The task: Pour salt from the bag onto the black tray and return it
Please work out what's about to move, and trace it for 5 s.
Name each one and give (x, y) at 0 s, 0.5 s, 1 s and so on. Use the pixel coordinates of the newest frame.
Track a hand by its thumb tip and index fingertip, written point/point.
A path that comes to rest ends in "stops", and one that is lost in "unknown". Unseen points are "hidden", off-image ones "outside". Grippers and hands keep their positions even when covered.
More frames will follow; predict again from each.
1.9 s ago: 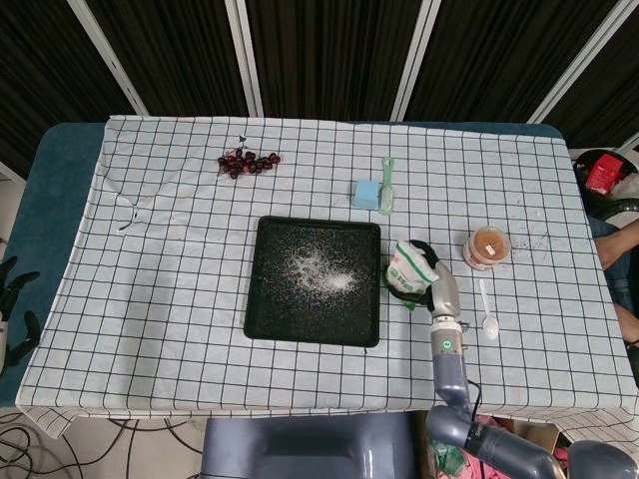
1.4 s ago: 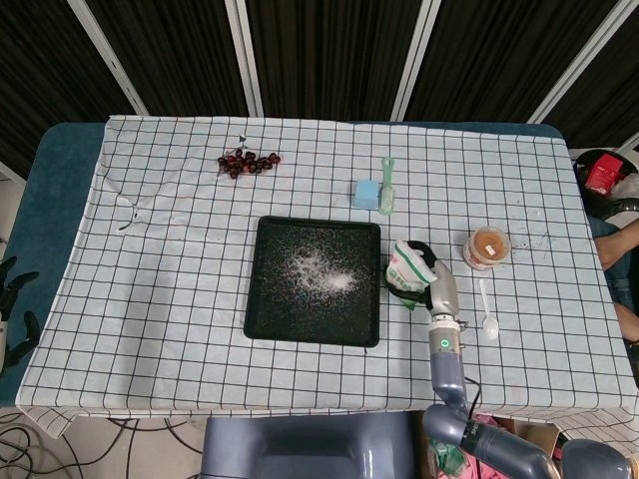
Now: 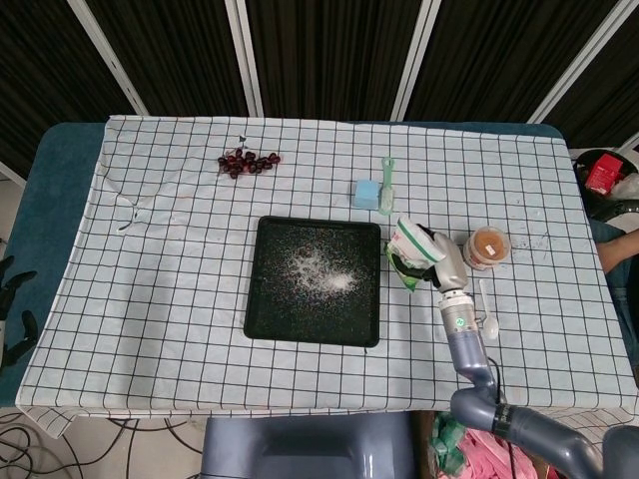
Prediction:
white and green salt bag: (412, 252) (387, 268) (370, 283) (364, 284) (361, 279) (361, 275) (362, 272) stops
right robot hand: (392, 255)/(408, 228) (378, 281)/(380, 246) (374, 300)/(360, 269) (369, 299)/(350, 272) (366, 292)/(345, 266) (366, 286)/(345, 261) (367, 282)/(346, 257) (367, 279)/(346, 254) stops

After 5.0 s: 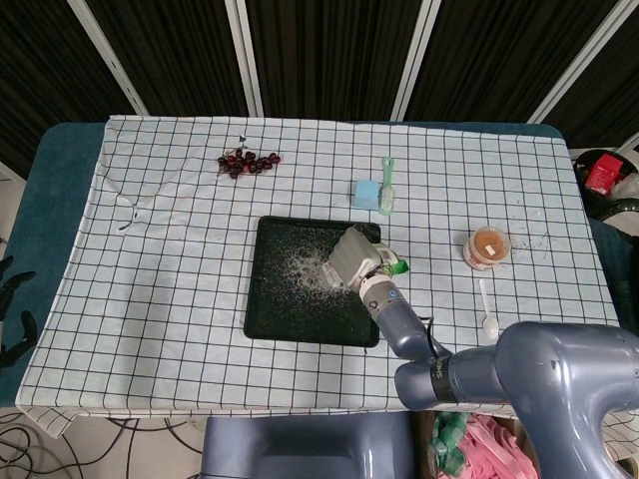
white and green salt bag: (362, 266) (362, 267) (360, 270) (351, 275) (342, 273) (364, 251) (399, 241) (410, 256) (401, 267) stops
right robot hand: (368, 276)/(348, 250) (368, 277)/(350, 250) (366, 280)/(349, 253) (356, 288)/(338, 260) (344, 285)/(335, 257) (355, 260)/(362, 228) (386, 248)/(395, 213) (397, 264)/(405, 229) (389, 277)/(395, 241) (391, 280)/(397, 239) (410, 292)/(419, 241)

